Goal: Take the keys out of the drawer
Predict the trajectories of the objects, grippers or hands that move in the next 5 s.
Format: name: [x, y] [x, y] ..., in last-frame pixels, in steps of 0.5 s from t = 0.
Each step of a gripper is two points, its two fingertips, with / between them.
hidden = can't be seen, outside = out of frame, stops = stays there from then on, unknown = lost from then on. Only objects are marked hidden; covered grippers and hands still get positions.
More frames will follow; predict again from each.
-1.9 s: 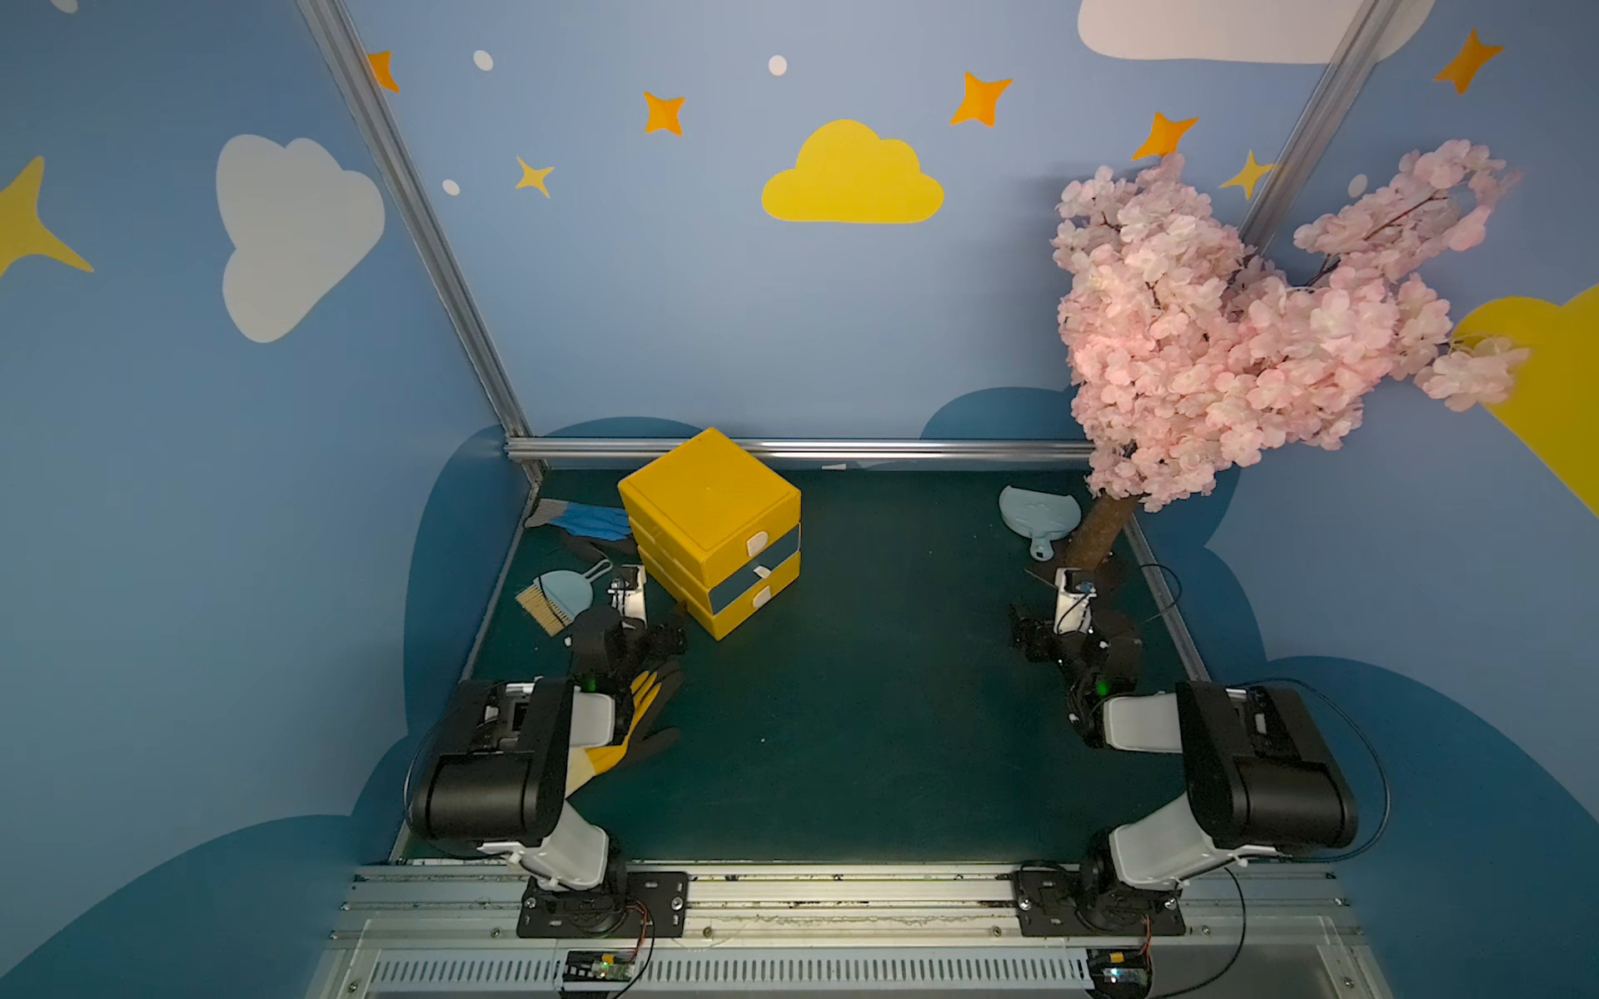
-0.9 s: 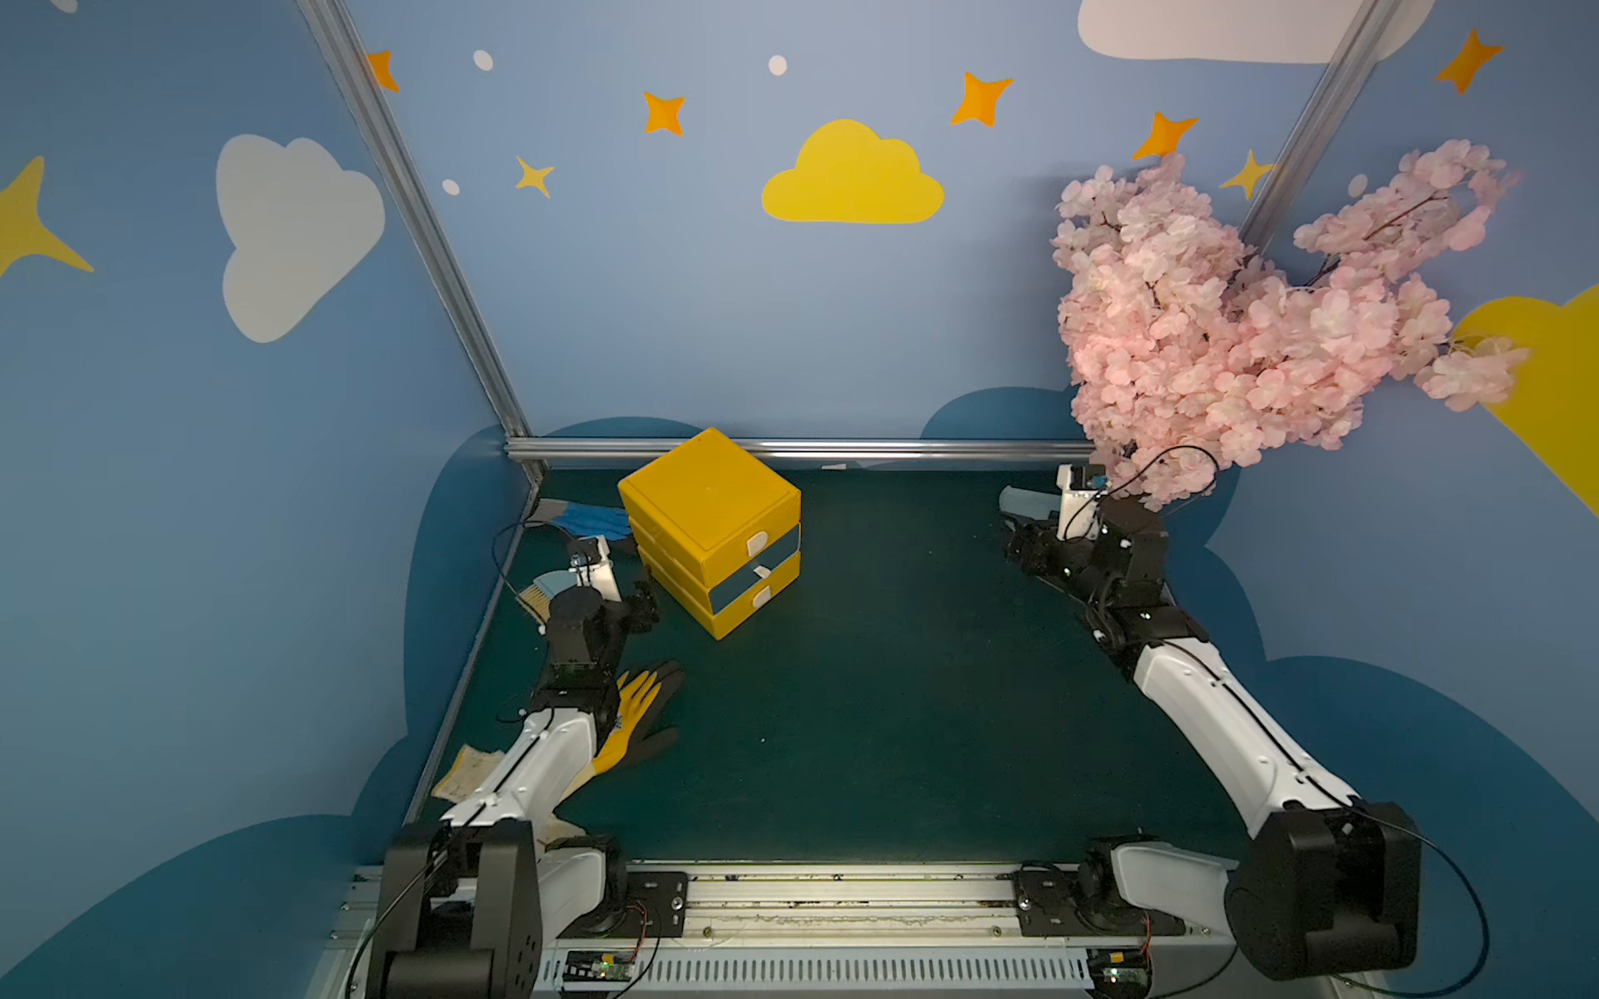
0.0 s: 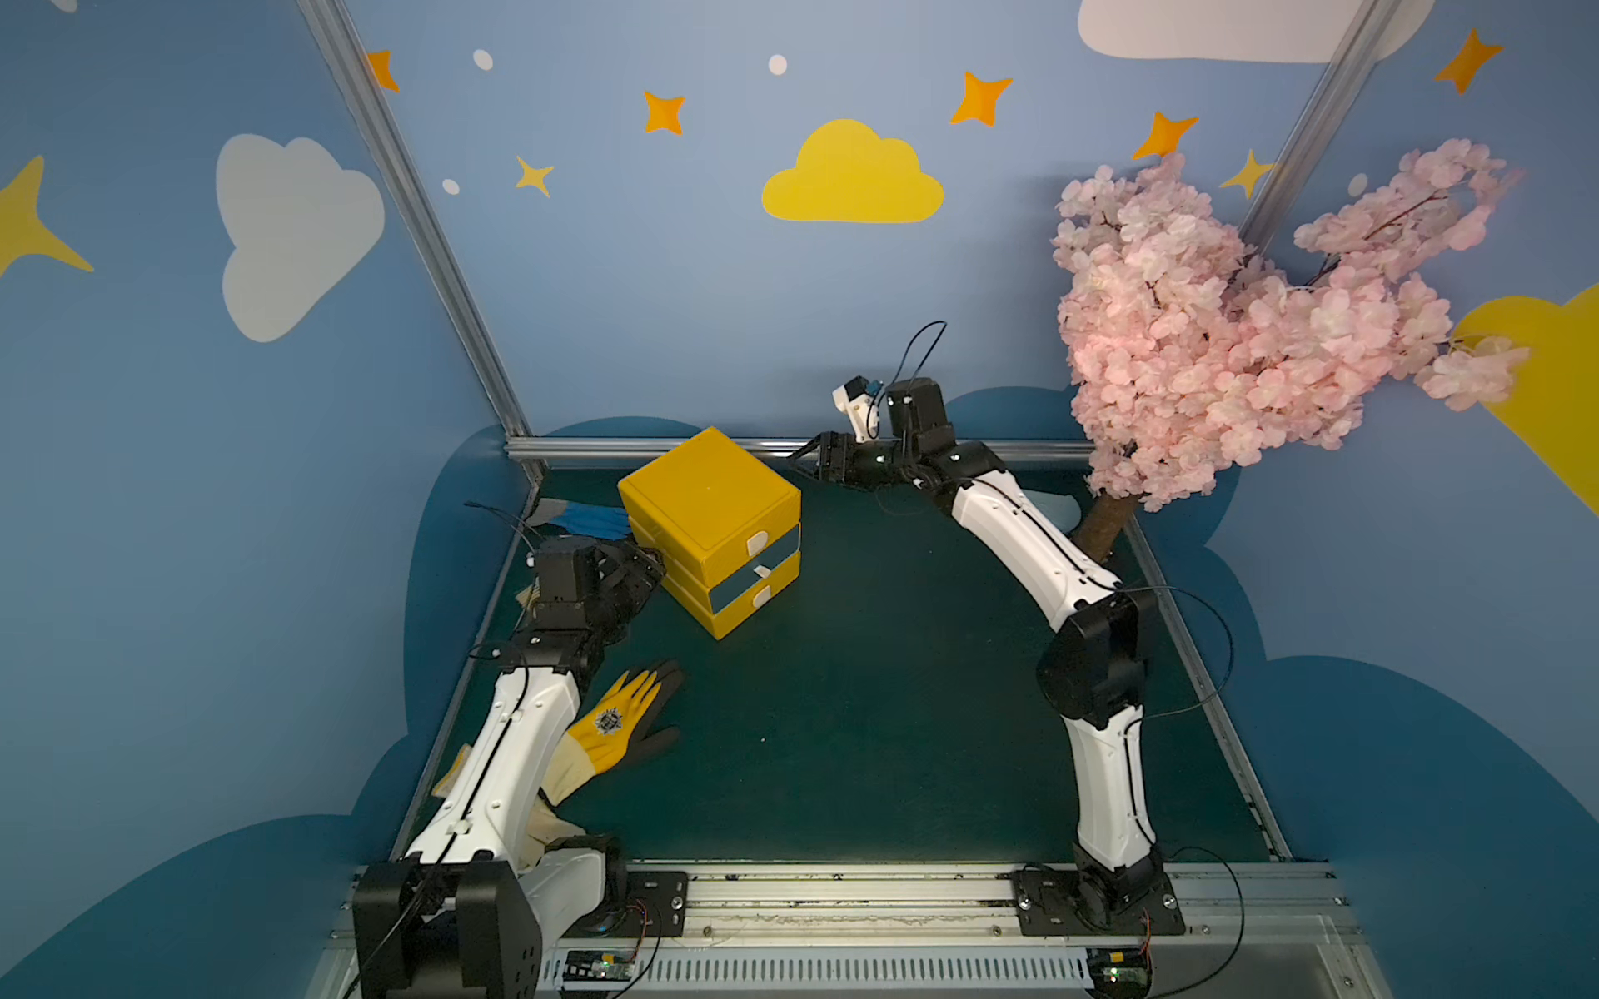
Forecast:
yellow drawer cabinet: [712, 529] [714, 532] [725, 528] [738, 523] [742, 522] [743, 527] [758, 536] [770, 547] [756, 561] stops
yellow drawer with white tab: [717, 519] [717, 522] [728, 517] [742, 510] [747, 509] [748, 516] [761, 528] [769, 539] [754, 554] stops
robot's left gripper: [628, 593]/[655, 553] [647, 564]/[668, 524] [669, 546]/[687, 518] [718, 536]/[737, 510] [686, 569]/[709, 536] [684, 559]/[708, 526] [699, 544]/[723, 514] [706, 545]/[731, 517] [687, 561]/[715, 529] [646, 588]/[671, 554] [711, 635]/[731, 603]
robot's right gripper: [789, 460]/[818, 467] [763, 480]/[786, 487] [775, 503]/[793, 508] [772, 524]/[789, 527] [813, 449]/[838, 457] [793, 478]/[808, 482] [809, 512]/[826, 511] [814, 551]/[833, 549] [794, 596]/[819, 590] [799, 549]/[830, 544] [781, 530]/[799, 529]

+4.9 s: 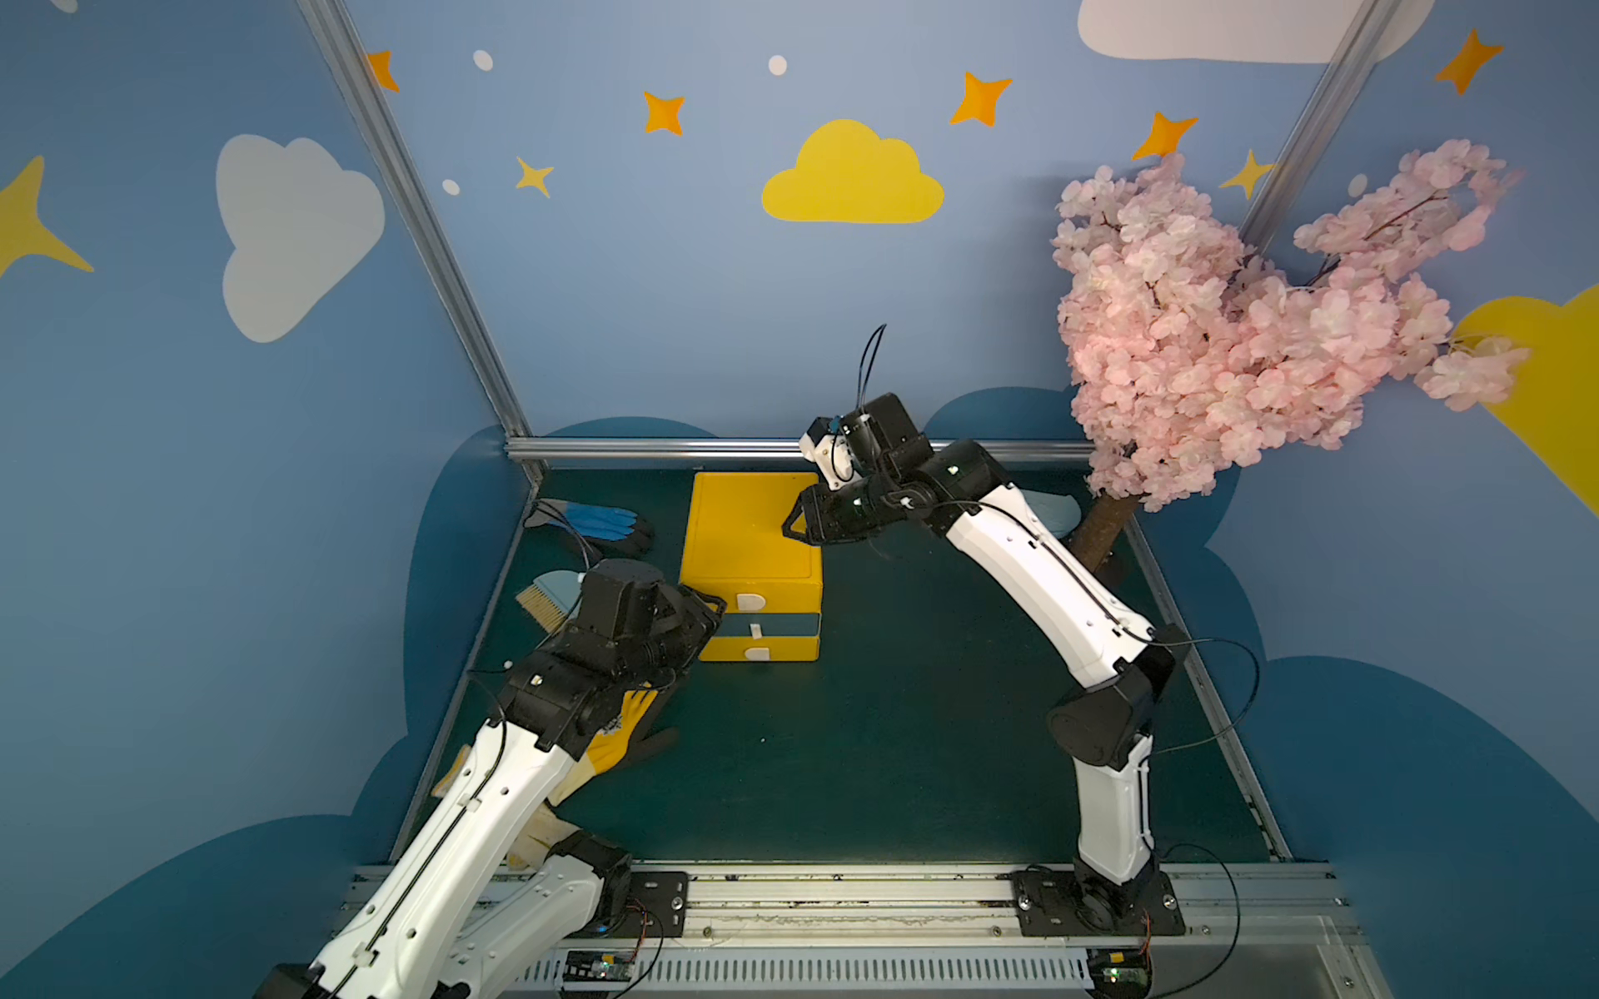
yellow drawer with white tab: [752, 559] [752, 559] [752, 559] [752, 559] [752, 559] [752, 562] [752, 566] [750, 586] stops
robot's left gripper: [699, 633]/[721, 602] [731, 629]/[747, 596] [730, 617]/[742, 583] [734, 632]/[742, 598] [737, 628]/[743, 594] [740, 636]/[745, 598] [741, 638]/[744, 598] [721, 684]/[724, 640] [730, 659]/[732, 613] stops
robot's right gripper: [783, 530]/[804, 529] [795, 549]/[811, 547] [793, 563]/[808, 562] stops

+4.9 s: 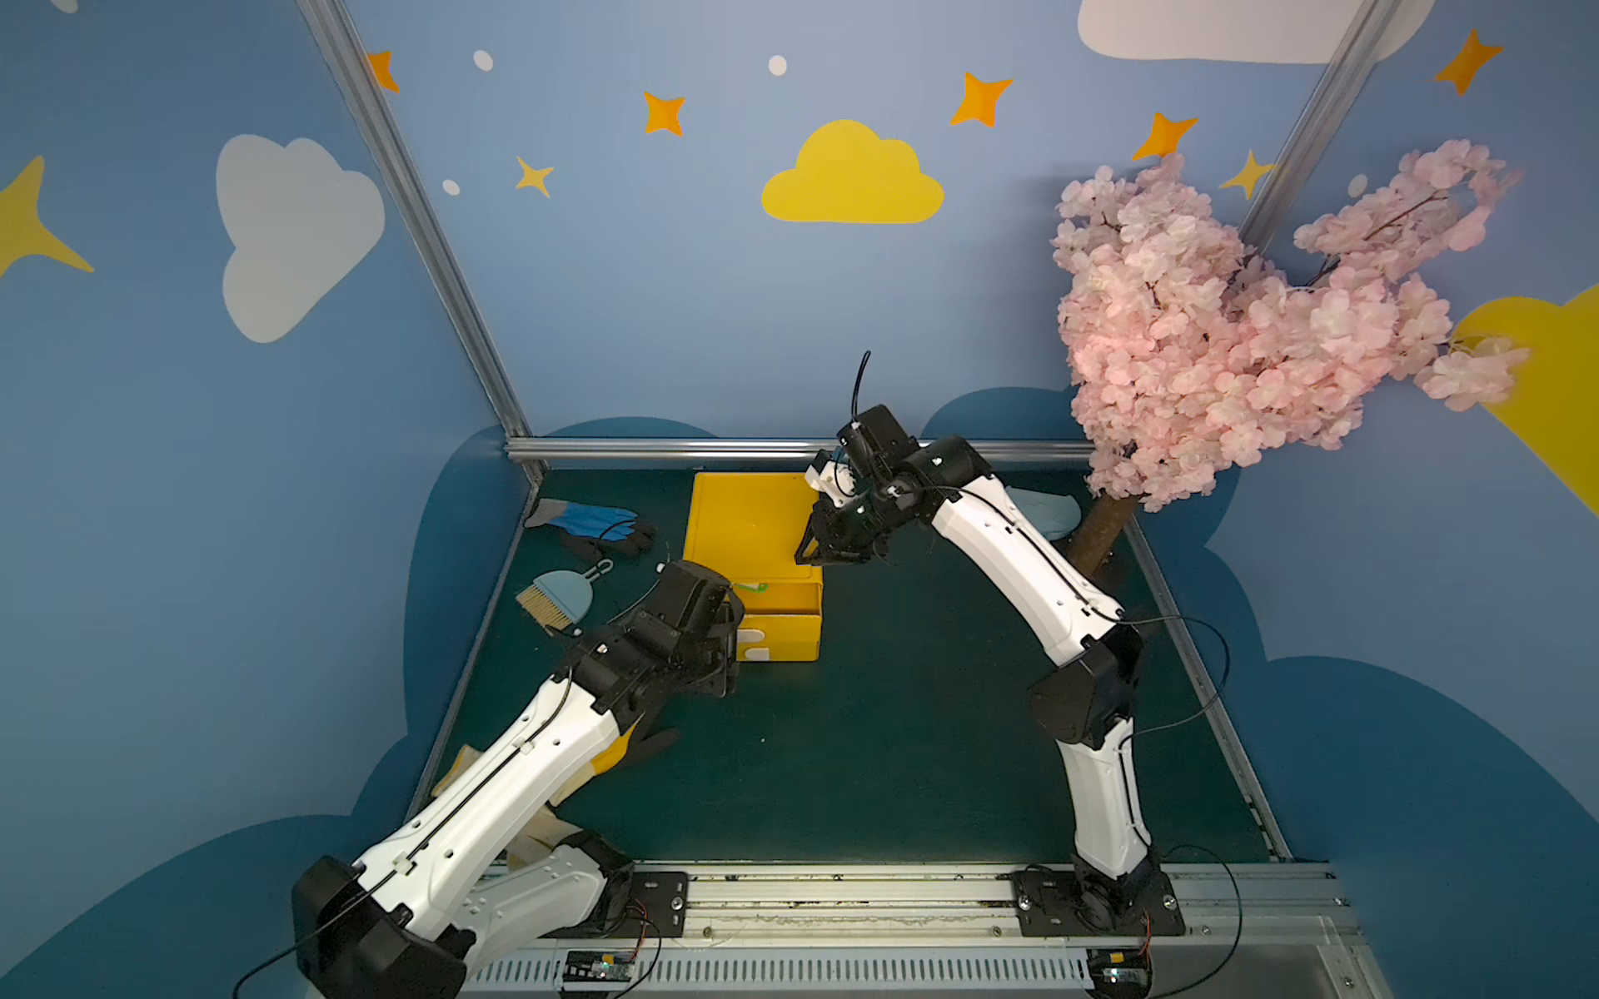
yellow drawer with white tab: [750, 592] [750, 614] [750, 626] [749, 633] stops
key with green tag: [742, 587] [742, 607] [742, 619] [739, 629] [736, 640] [733, 641] [730, 643] [727, 644] [728, 642] [729, 640] hidden
robot's left gripper: [732, 660]/[734, 616] [720, 694]/[723, 647] [721, 714]/[726, 667] [718, 725]/[723, 677] [712, 732]/[718, 681] [674, 681]/[690, 636] [640, 621]/[673, 592] [650, 664]/[684, 638] [657, 683]/[688, 654] stops
robot's right gripper: [795, 560]/[809, 561] [793, 558]/[807, 558] [789, 564]/[804, 564] [785, 574]/[800, 573] [783, 575]/[798, 574] [749, 565]/[764, 557] [710, 633]/[723, 613] [714, 646]/[727, 622] [716, 650]/[729, 625] [721, 640]/[729, 625] [733, 623]/[734, 621]

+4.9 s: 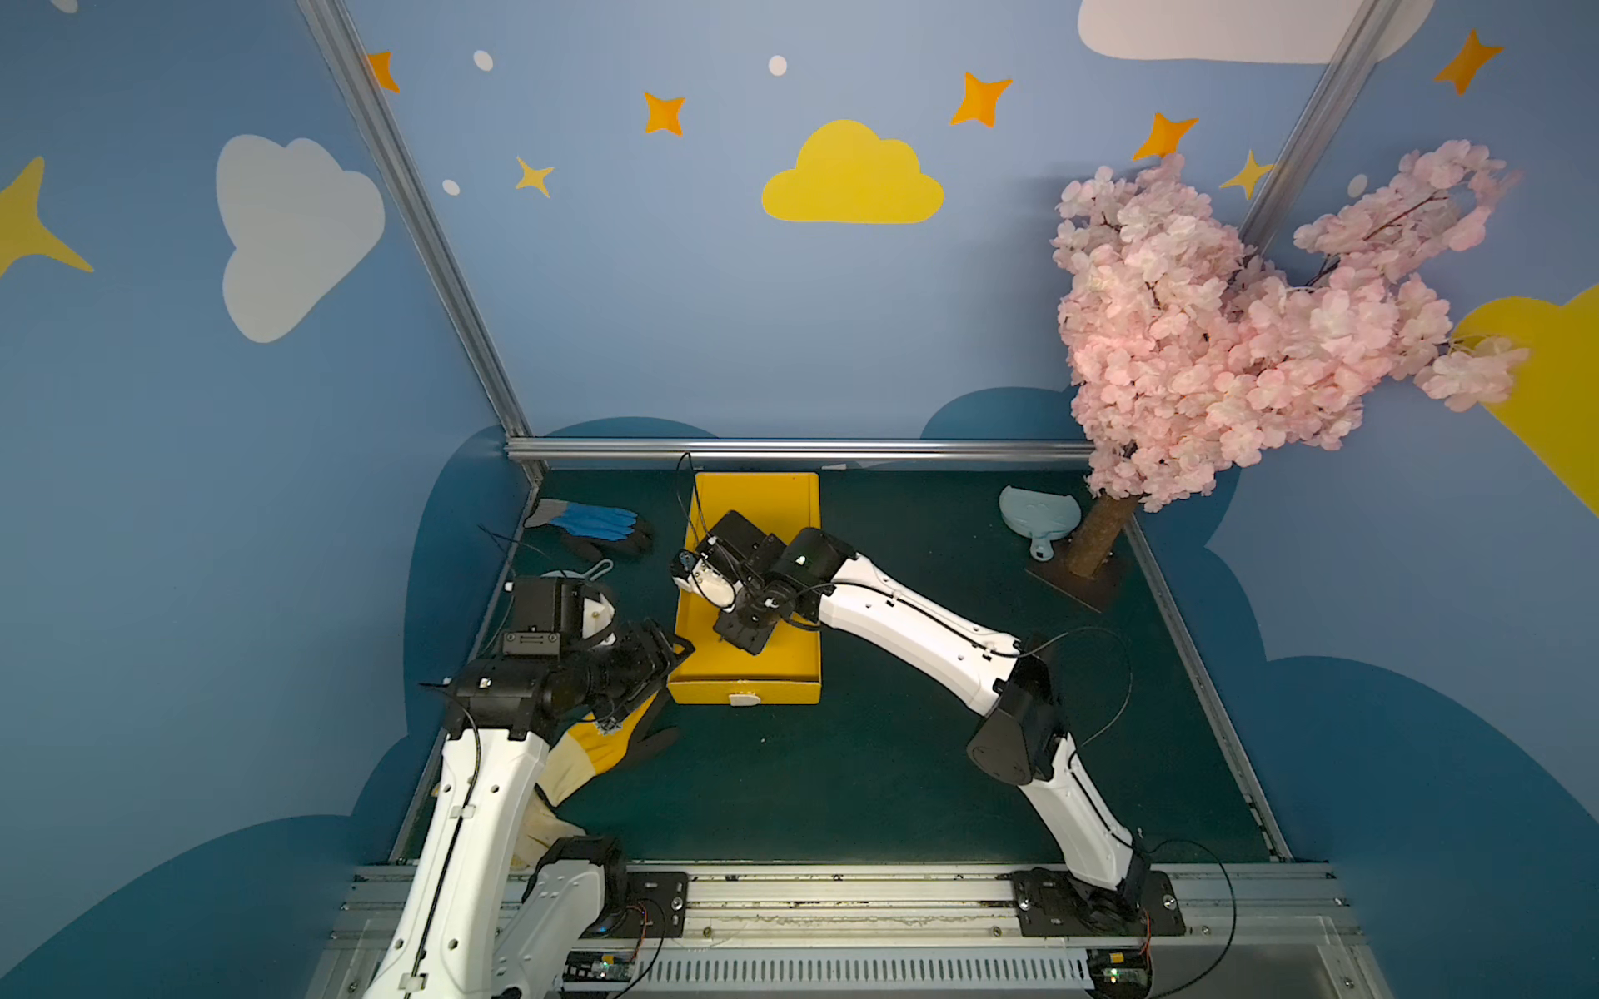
key with green tag: hidden hidden hidden hidden hidden [737, 634] hidden hidden [787, 594] [837, 592] hidden
robot's left gripper: [659, 678]/[689, 647] [661, 677]/[690, 646] [659, 669]/[688, 638] [658, 663]/[686, 631] [658, 663]/[686, 631] [658, 663]/[686, 631] [658, 661]/[685, 630] [648, 633]/[676, 603] [656, 609]/[683, 581] [710, 582]/[740, 559] [783, 576]/[817, 563]
robot's right gripper: [733, 624]/[735, 620] [730, 626]/[730, 625] [730, 618]/[730, 618] [722, 626]/[731, 613] [724, 629]/[732, 619] [729, 621]/[732, 616] [729, 619]/[729, 618] [732, 593]/[732, 593] [767, 579]/[767, 579] [832, 572]/[832, 572] [927, 628]/[927, 628]

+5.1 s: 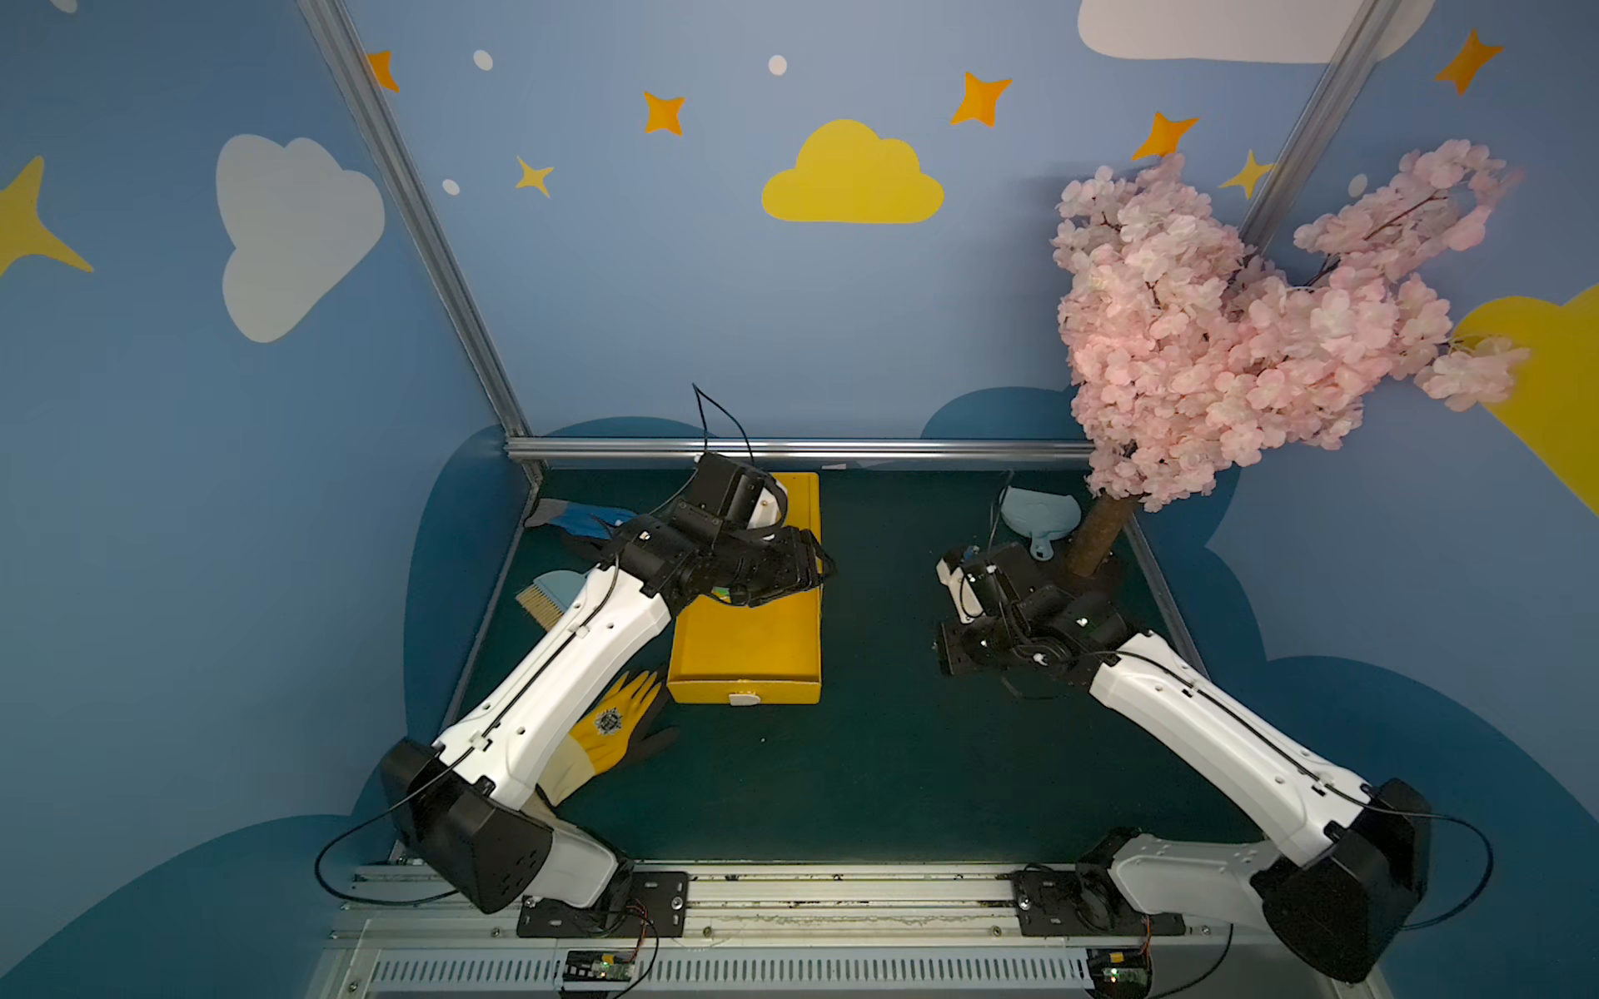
robot's left gripper: [799, 579]/[833, 568] [846, 589]/[883, 583] [830, 584]/[868, 578] [727, 571]/[761, 555] [669, 639]/[697, 613] [656, 680]/[680, 647] [651, 693]/[674, 658] [647, 697]/[672, 663] [646, 684]/[669, 650] stops
robot's right gripper: [942, 642]/[942, 642] [982, 673]/[982, 673] [954, 624]/[968, 627] [885, 577]/[893, 576] [789, 599]/[789, 598] [718, 606]/[718, 606] [717, 595]/[717, 595] [720, 595]/[720, 595] [719, 616]/[719, 615] [716, 593]/[716, 593] [704, 583]/[704, 583]

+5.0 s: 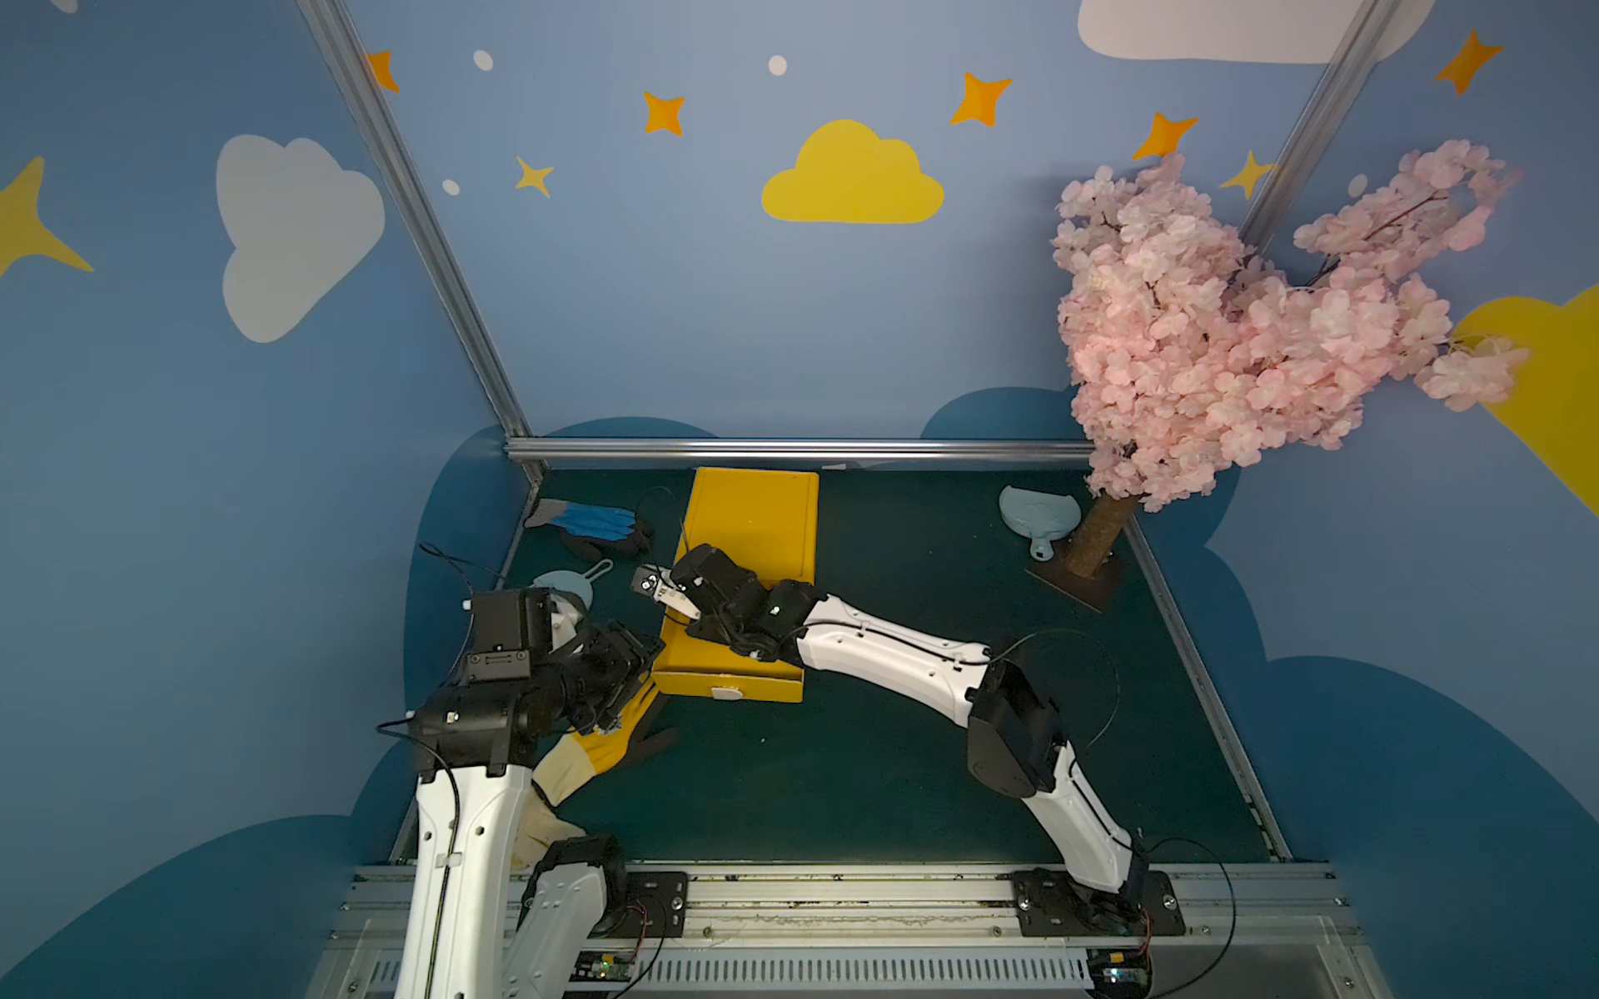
robot's left gripper: [636, 678]/[659, 644] [636, 675]/[658, 640] [637, 671]/[658, 636] [638, 667]/[659, 633] [637, 667]/[658, 633] [637, 667]/[658, 633] [640, 664]/[661, 630] [651, 680]/[674, 643] [664, 707]/[685, 667] stops
robot's right gripper: [704, 583]/[704, 583] [710, 603]/[710, 602] [714, 597]/[714, 597] [712, 578]/[712, 577] [707, 585]/[707, 585] [710, 604]/[710, 604] [712, 597]/[713, 596] [724, 574]/[729, 566] stops

